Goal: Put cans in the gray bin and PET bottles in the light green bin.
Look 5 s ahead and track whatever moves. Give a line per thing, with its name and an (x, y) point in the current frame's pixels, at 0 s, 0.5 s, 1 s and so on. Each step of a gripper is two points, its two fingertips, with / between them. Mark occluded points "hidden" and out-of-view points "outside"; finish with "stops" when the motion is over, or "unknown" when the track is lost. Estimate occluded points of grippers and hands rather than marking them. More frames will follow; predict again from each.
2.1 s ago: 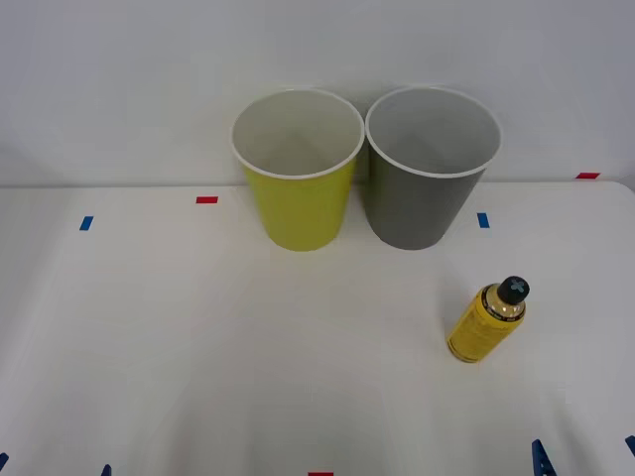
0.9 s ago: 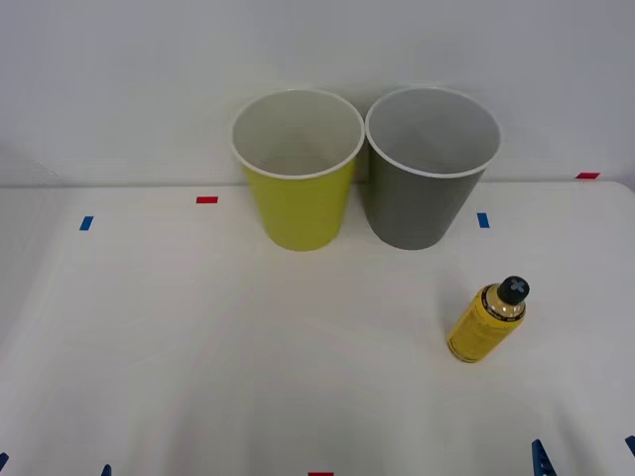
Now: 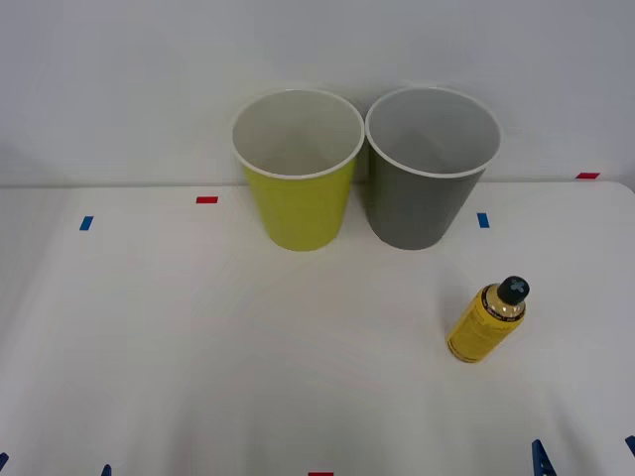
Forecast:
robot's right gripper: (541, 445)/(627, 440) (541, 445)/(627, 440) (541, 445)/(627, 440) (527, 444)/(611, 438) (508, 440)/(595, 426) (488, 392)/(568, 387) (469, 358)/(546, 354) (457, 324)/(530, 323) (454, 298)/(524, 299) (461, 286)/(531, 288) (478, 286)/(511, 288)

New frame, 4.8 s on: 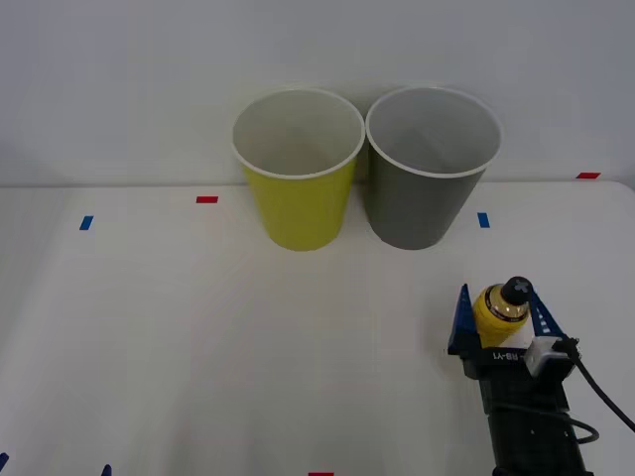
yellow PET bottle with black cap: (490, 321) (498, 320) (503, 324) (508, 311) (512, 276) (515, 234) (518, 193) (502, 143) (456, 72) (384, 31) (323, 12)
robot's right gripper: (468, 286)/(522, 288) (490, 288)/(504, 289) (494, 291)/(508, 292) (498, 282)/(513, 283) (505, 248)/(520, 248) (498, 200)/(514, 201) (505, 166)/(523, 169) (489, 120)/(507, 122) (441, 36)/(461, 36) outside outside

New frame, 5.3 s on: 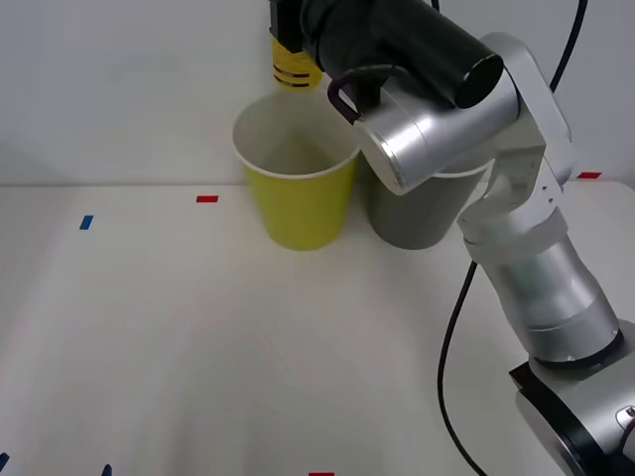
yellow PET bottle with black cap: (297, 9) (287, 9) (305, 99) (299, 170) (279, 173) (276, 173) (278, 171) (285, 167) (305, 166) (309, 168) (300, 171)
robot's right gripper: outside outside outside outside outside outside outside (502, 47)/(598, 44) (528, 100)/(625, 93) (529, 113)/(625, 106) (538, 226)/(630, 213)

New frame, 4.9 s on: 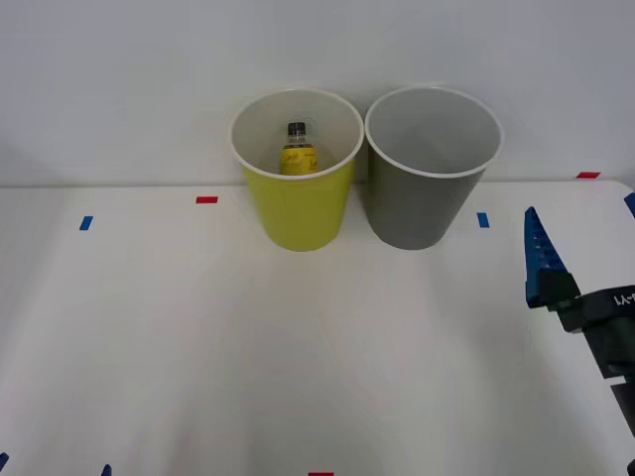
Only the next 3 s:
robot's right gripper: (534, 208)/(627, 195) (566, 317)/outside (571, 380)/outside (568, 424)/outside (568, 441)/outside stops

